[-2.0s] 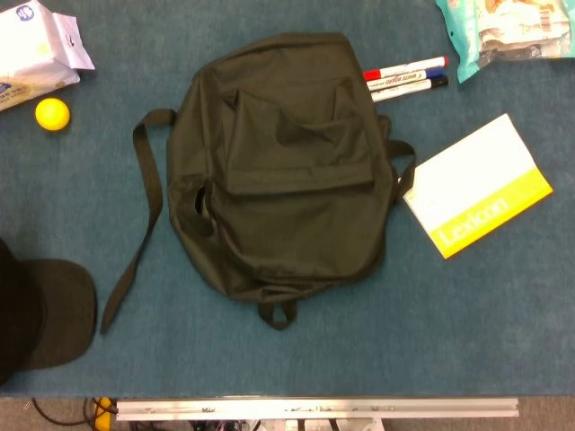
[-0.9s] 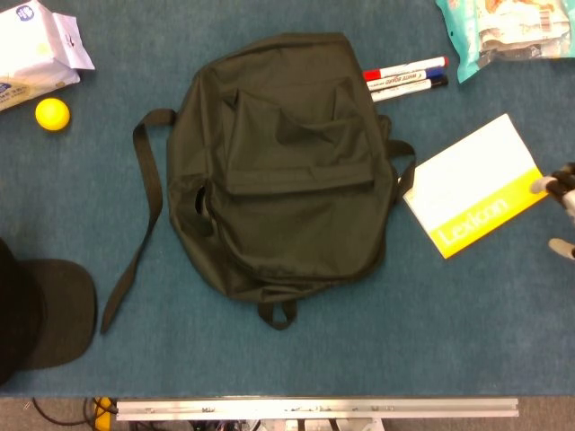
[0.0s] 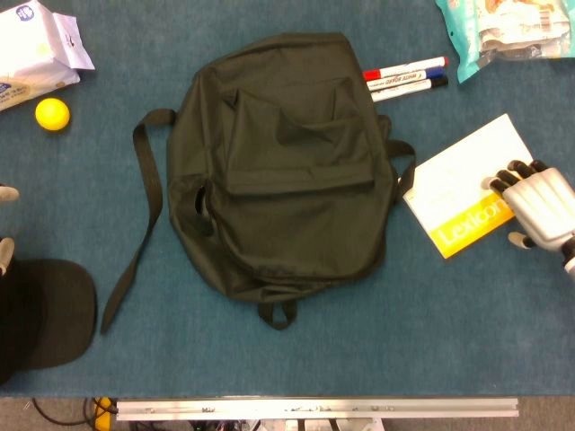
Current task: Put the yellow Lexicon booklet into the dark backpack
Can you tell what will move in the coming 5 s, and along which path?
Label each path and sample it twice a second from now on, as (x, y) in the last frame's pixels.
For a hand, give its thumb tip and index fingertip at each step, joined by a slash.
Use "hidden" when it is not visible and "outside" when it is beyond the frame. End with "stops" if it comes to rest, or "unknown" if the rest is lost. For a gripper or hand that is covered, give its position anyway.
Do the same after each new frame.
yellow and white Lexicon booklet: (475, 186) (473, 187) (471, 184) (461, 165) (446, 145) (446, 141) (453, 142) (474, 144) (525, 109) (529, 113) (547, 98)
left robot hand: (9, 241)/(17, 195) (4, 242)/(12, 196) (2, 242)/(7, 196) (0, 242)/(5, 196) (0, 241)/(3, 193) outside outside outside (13, 238)/(29, 195) (69, 247)/(97, 210) (135, 257)/(173, 228)
right robot hand: (509, 236)/(482, 186) (502, 231)/(475, 182) (497, 224)/(471, 178) (486, 199)/(466, 171) (470, 168)/(453, 151) (468, 162)/(458, 149) (472, 162)/(468, 154) (488, 160)/(485, 151) (522, 144)/(526, 131) (538, 140)/(542, 127) (556, 133)/(562, 121)

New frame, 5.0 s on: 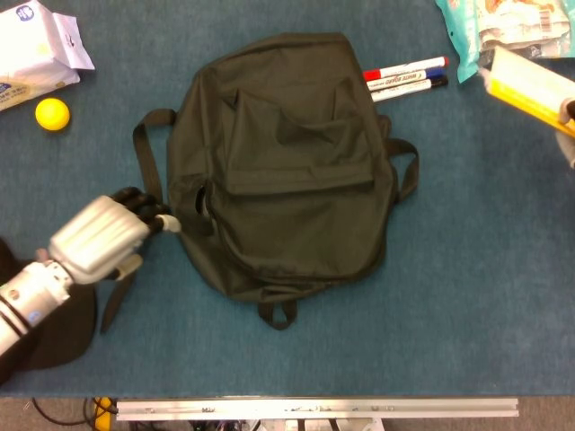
yellow and white Lexicon booklet: (548, 97) (572, 93) (573, 91) (573, 91) (573, 81) (558, 108) (490, 182) (418, 239) (376, 262) (339, 269) (311, 270)
left robot hand: (139, 258)/(178, 229) (196, 259)/(238, 235) (221, 260)/(267, 234) (248, 268)/(290, 244) (261, 257)/(279, 243) (258, 227)/(258, 215) (242, 188)/(234, 179) (247, 182)/(242, 174) (255, 168)/(250, 158) (261, 155)/(254, 146) (259, 146)/(252, 137)
right robot hand: (557, 133)/(563, 120) outside outside outside outside outside (504, 222)/(507, 208) (438, 282)/(436, 268) (394, 305)/(388, 290) (361, 310)/(355, 295) (333, 310)/(326, 295)

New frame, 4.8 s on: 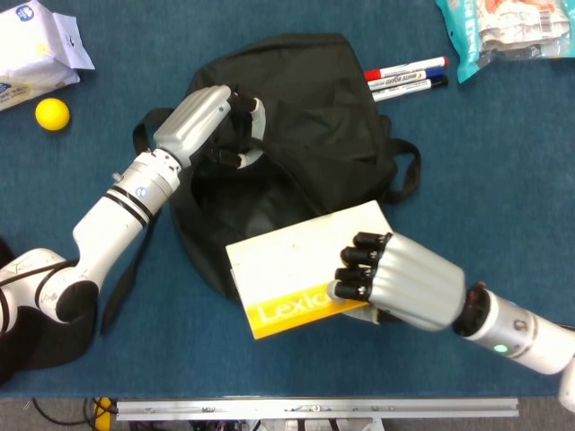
yellow and white Lexicon booklet: (317, 268) (304, 272) (293, 256) (289, 220) (297, 208) (306, 188) (291, 187) (299, 176) (288, 180) (289, 190) (287, 198)
left robot hand: (261, 151)/(255, 142) (256, 141)/(249, 131) (252, 138)/(244, 127) (246, 140)/(237, 129) (239, 138)/(228, 127) (235, 139)/(225, 124) (231, 139)/(221, 124) (231, 142)/(221, 128) (229, 139)/(220, 127) (228, 140)/(219, 127) (225, 142)/(216, 127)
right robot hand: (339, 309)/(332, 294) (327, 312)/(319, 296) (318, 293)/(310, 276) (314, 252)/(305, 237) (317, 236)/(305, 224) (311, 215)/(296, 200) (286, 223)/(269, 209) (293, 208)/(277, 193) (285, 213)/(269, 198) (290, 229)/(252, 191) (300, 246)/(250, 196)

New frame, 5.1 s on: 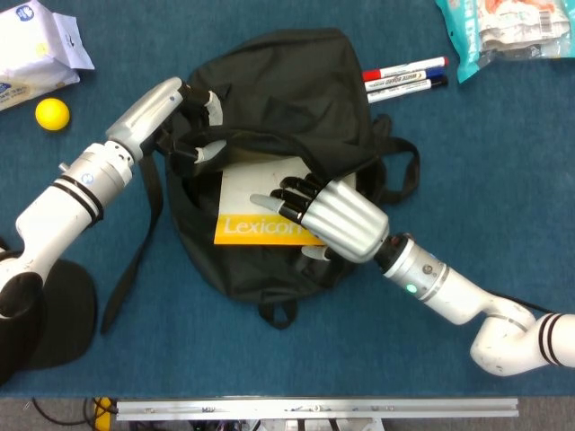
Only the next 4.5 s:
left robot hand: (225, 142)/(216, 127) (221, 143)/(211, 127) (217, 144)/(208, 128) (213, 144)/(204, 128) (208, 169)/(202, 154) (194, 196)/(212, 160) (181, 190)/(209, 130) (121, 169)/(137, 105) (24, 191)/(24, 130) (7, 207)/(5, 150)
right robot hand: (302, 250)/(251, 198) (306, 250)/(253, 201) (309, 260)/(254, 213) (306, 244)/(254, 194) (337, 254)/(291, 205) (407, 247)/(371, 192) (467, 219)/(442, 157) (545, 199)/(539, 145) outside outside

